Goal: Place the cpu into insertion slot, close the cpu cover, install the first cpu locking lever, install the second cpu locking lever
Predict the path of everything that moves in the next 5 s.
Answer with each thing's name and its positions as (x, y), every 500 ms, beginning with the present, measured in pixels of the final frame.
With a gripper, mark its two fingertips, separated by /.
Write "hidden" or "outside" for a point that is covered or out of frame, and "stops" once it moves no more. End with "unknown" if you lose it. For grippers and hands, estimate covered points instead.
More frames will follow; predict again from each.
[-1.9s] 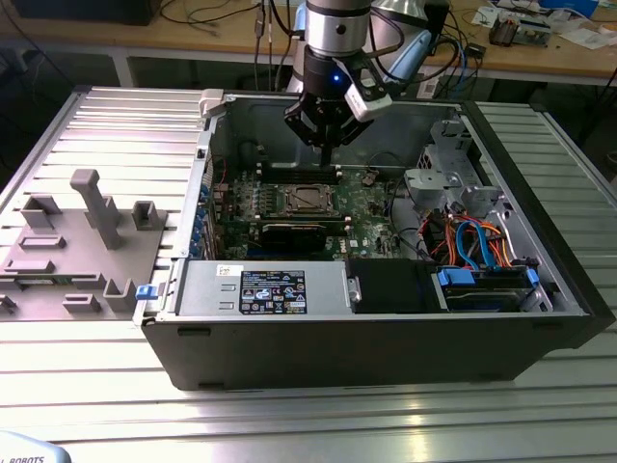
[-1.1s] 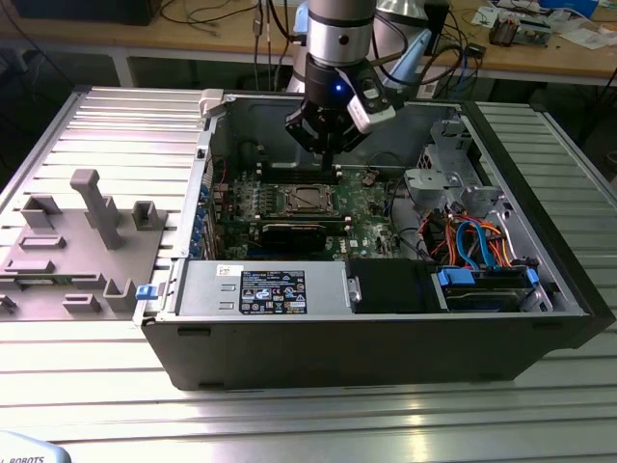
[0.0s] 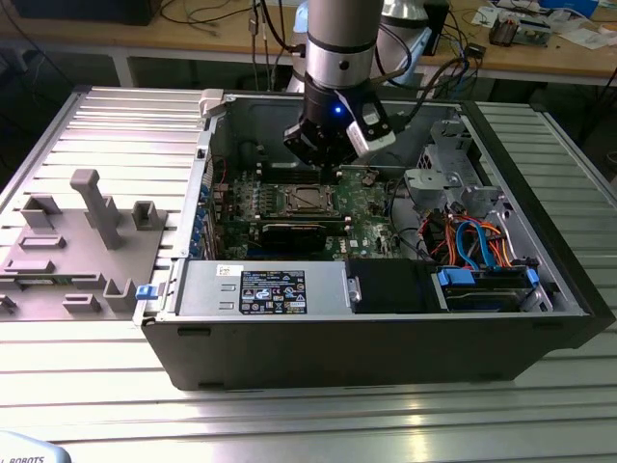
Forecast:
gripper: (325, 181)/(325, 181) (322, 185)/(322, 185) (316, 189)/(316, 189) (297, 201)/(296, 201) (295, 206)/(295, 206) (290, 211)/(290, 211) (288, 215)/(288, 215) (285, 216)/(284, 216) stops

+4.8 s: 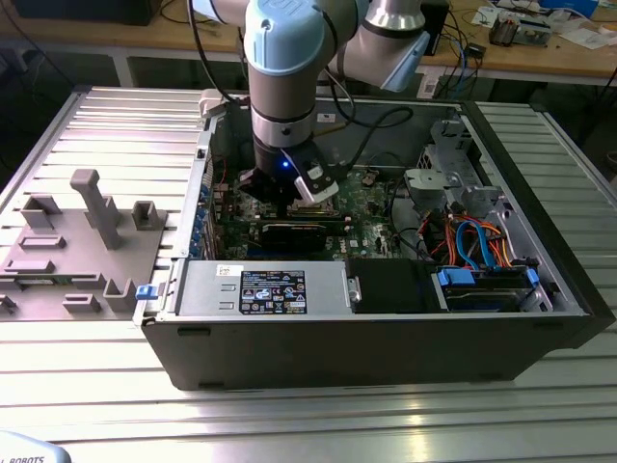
gripper: (283, 211)/(283, 211) (282, 212)/(282, 212) (282, 212)/(282, 212) (282, 212)/(282, 212) (282, 212)/(282, 212) (287, 211)/(286, 211) (294, 209)/(293, 209) (300, 208)/(300, 208) (308, 208)/(308, 208) (313, 208)/(313, 208) (314, 204)/(314, 204)

